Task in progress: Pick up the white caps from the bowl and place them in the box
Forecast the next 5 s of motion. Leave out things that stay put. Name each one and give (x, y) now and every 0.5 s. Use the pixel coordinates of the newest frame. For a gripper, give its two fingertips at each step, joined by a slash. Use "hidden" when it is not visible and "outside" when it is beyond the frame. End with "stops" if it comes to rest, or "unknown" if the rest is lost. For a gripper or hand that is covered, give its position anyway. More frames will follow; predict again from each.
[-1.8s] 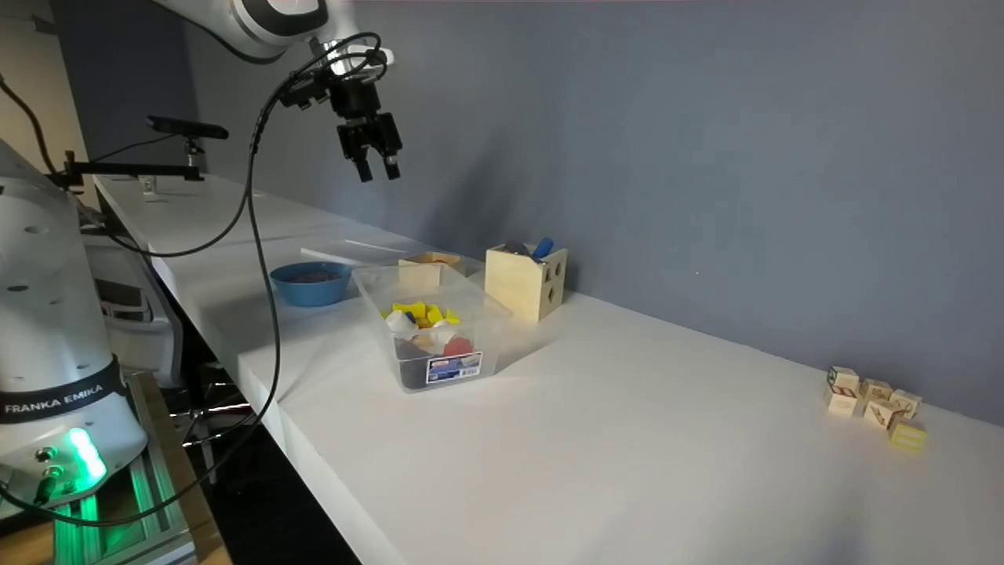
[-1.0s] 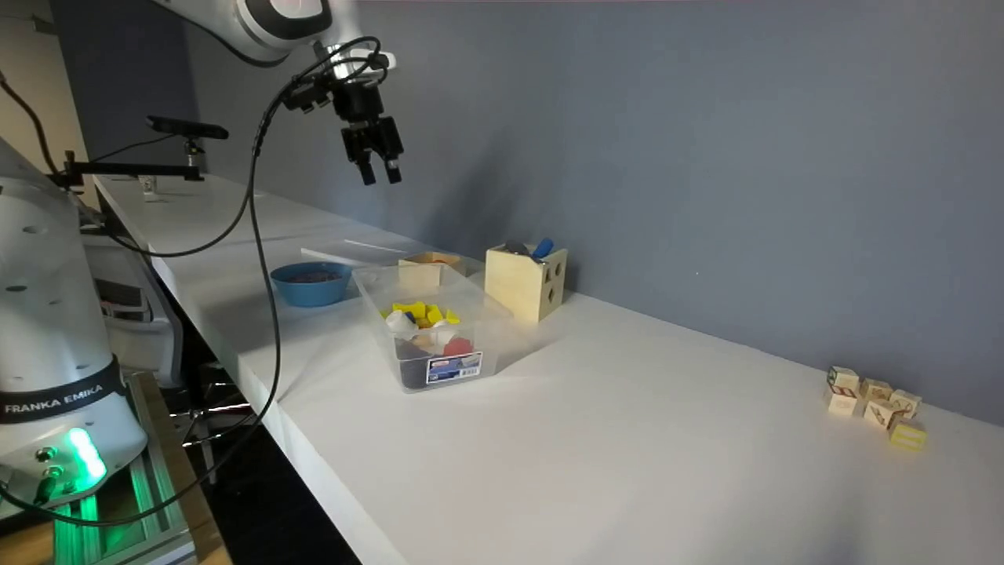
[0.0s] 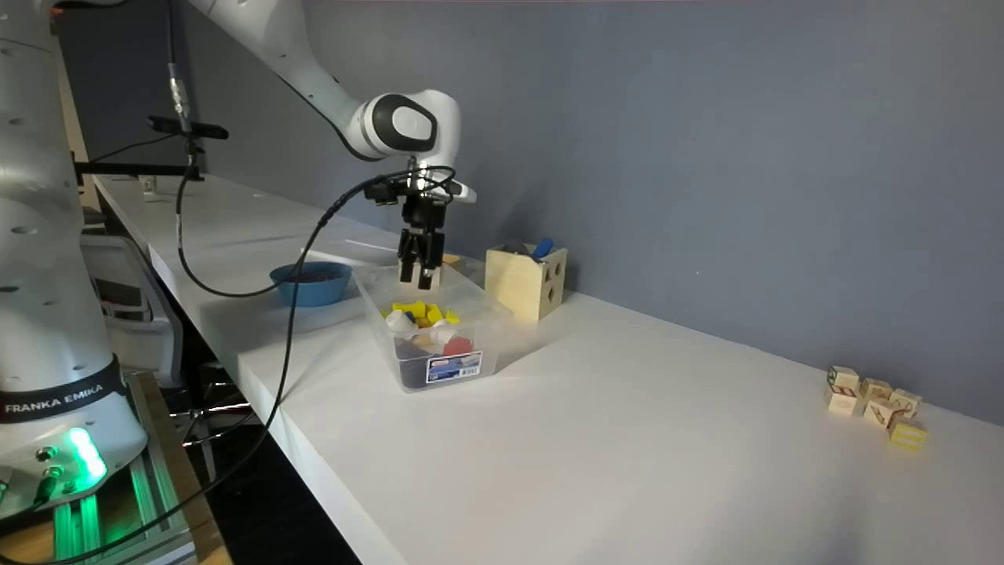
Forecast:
white cap: (402, 325) (402, 325) (409, 331) (428, 321) (419, 334) (419, 334) (419, 334) (419, 334) (419, 334) (416, 326) (425, 289)
gripper: (425, 288)/(408, 282) (410, 319)/(398, 310) (405, 328)/(399, 320) (405, 327)/(404, 325) (415, 320)/(413, 314) (425, 312)/(423, 301) (431, 316)/(423, 304) (431, 329)/(422, 315) (425, 334)/(417, 322) (419, 335)/(416, 329) (420, 296)/(416, 291)

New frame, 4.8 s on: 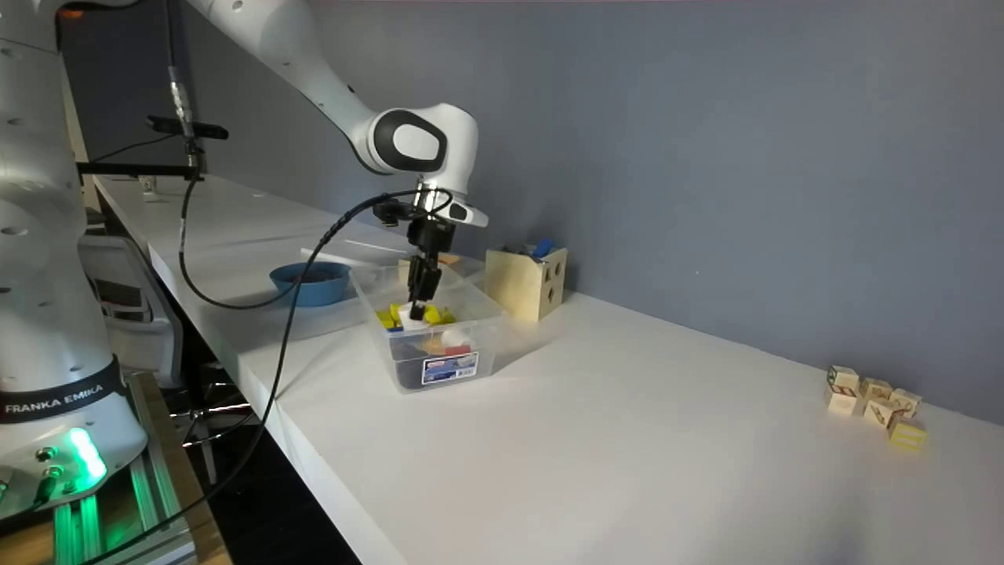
white cap: (413, 317) (443, 248) (471, 189) (484, 191) (498, 193) (507, 201) (511, 214) (516, 224) (521, 231) (526, 239) (529, 239)
gripper: (417, 319)/(413, 314) (439, 252)/(436, 247) (473, 184)/(470, 181) (476, 187)/(473, 184) (502, 182)/(498, 179) (515, 201)/(511, 199) (516, 209)/(511, 207) (516, 226)/(512, 223) (522, 229)/(521, 226) (526, 236)/(527, 232) (526, 227)/(527, 220)

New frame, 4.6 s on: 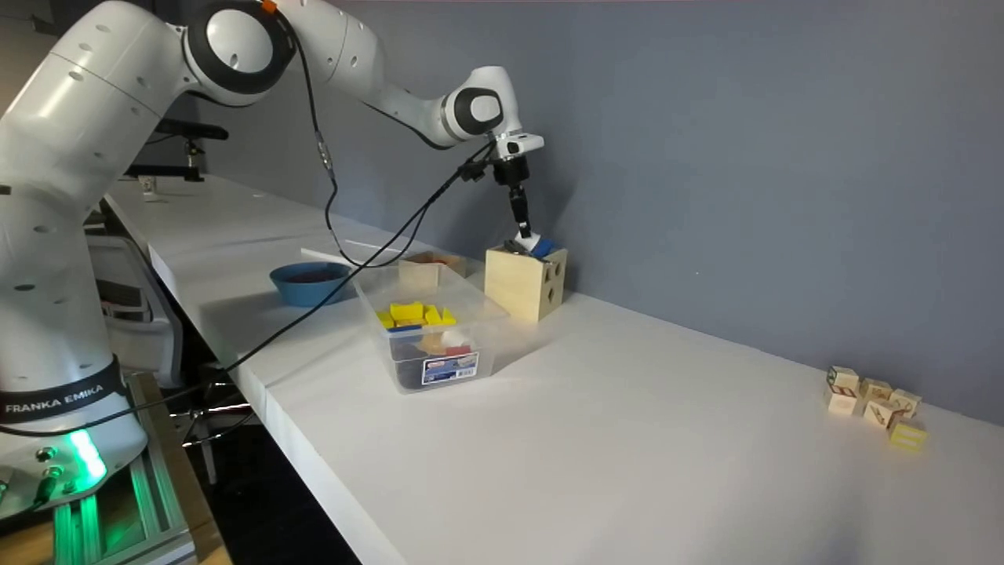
clear plastic bin: (428, 325) (428, 325) (428, 325) (428, 325) (429, 324) (431, 324) (431, 323) (431, 323) (435, 324) (442, 325) (450, 326)
gripper: (527, 236)/(527, 232) (526, 219)/(526, 212) (511, 194)/(507, 197) (480, 231)/(472, 236) (447, 283)/(453, 278) (465, 308)/(481, 293) (465, 286)/(468, 271) (456, 281)/(454, 266) (477, 301)/(466, 285) (487, 348)/(473, 330) (488, 355)/(480, 346)

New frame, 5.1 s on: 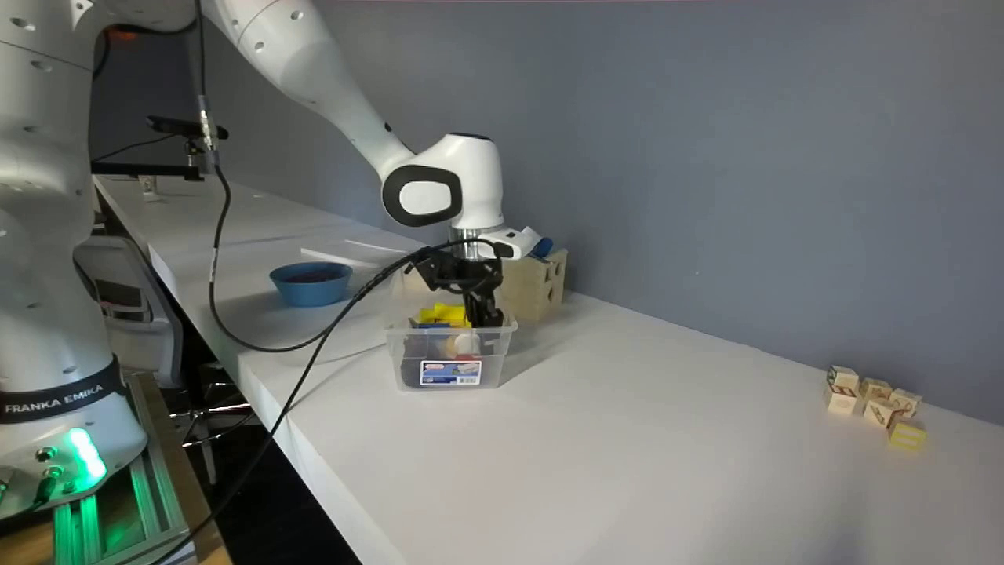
gripper: (488, 355)/(482, 347) (456, 310)/(447, 301) (423, 271)/(415, 262) (426, 277)/(418, 268) (440, 283)/(430, 273) (468, 318)/(453, 307) (490, 361)/(472, 347) (488, 343)/(469, 329) (481, 345)/(467, 330) (468, 338)/(460, 324) (462, 336)/(460, 331)

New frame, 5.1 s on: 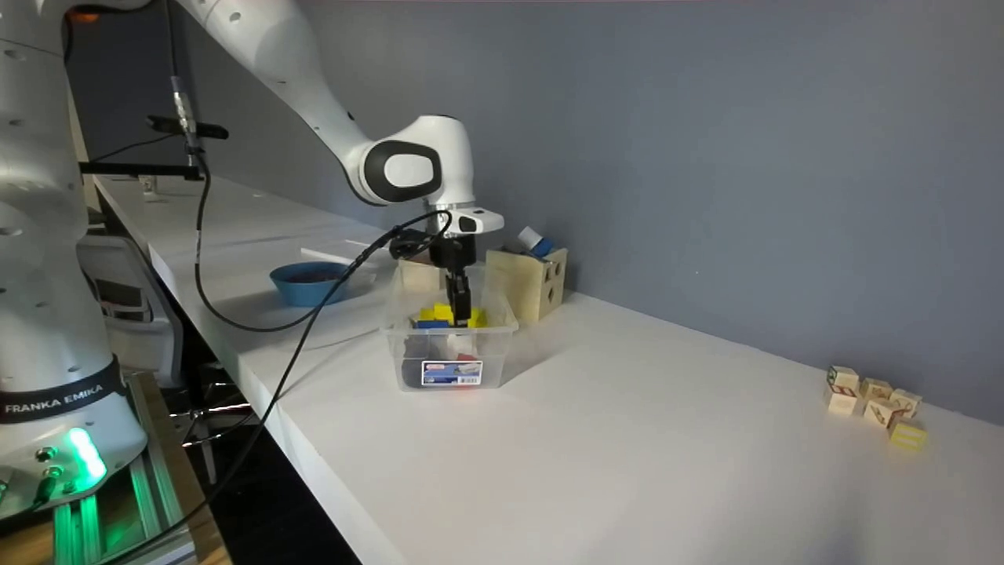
white cap: (461, 345) (461, 345) (461, 345) (461, 345) (461, 346) (460, 346) (460, 347) (465, 329) (475, 295) (493, 236) (504, 212)
gripper: (463, 335)/(462, 332) (470, 320)/(469, 318) (472, 287)/(468, 284) (470, 320)/(457, 309) (468, 337)/(455, 325) (459, 348)/(451, 337) (461, 353)/(453, 344) (471, 348)/(463, 340) (480, 309)/(472, 299) (498, 245)/(486, 236) (513, 218)/(499, 213)

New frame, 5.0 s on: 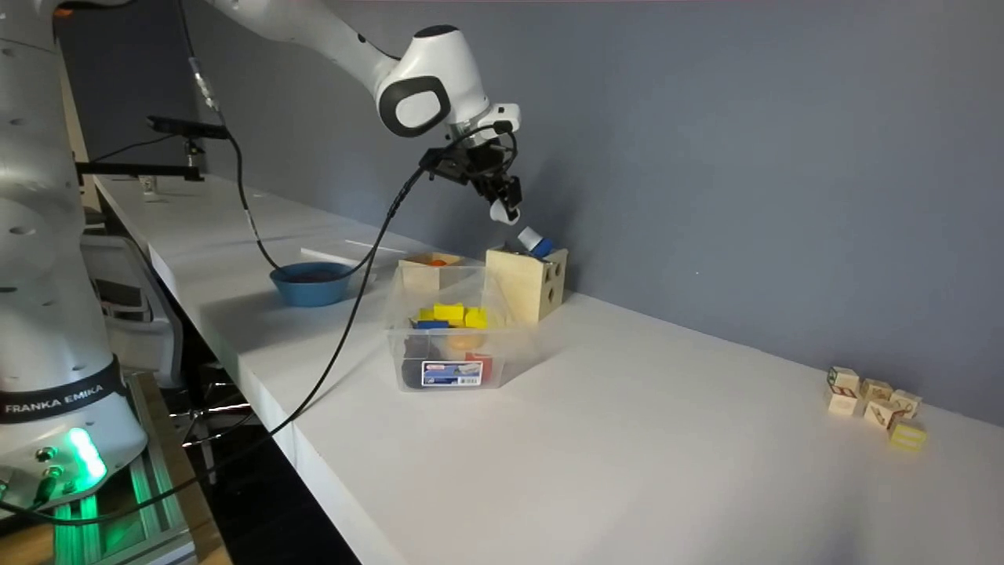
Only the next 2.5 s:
white cap: (504, 212) (497, 224) (499, 233) (505, 242) stops
gripper: (513, 218)/(499, 213) (508, 227)/(495, 222) (508, 239)/(496, 233) (514, 247)/(501, 239) (518, 228)/(498, 218) (466, 198)/(439, 191)

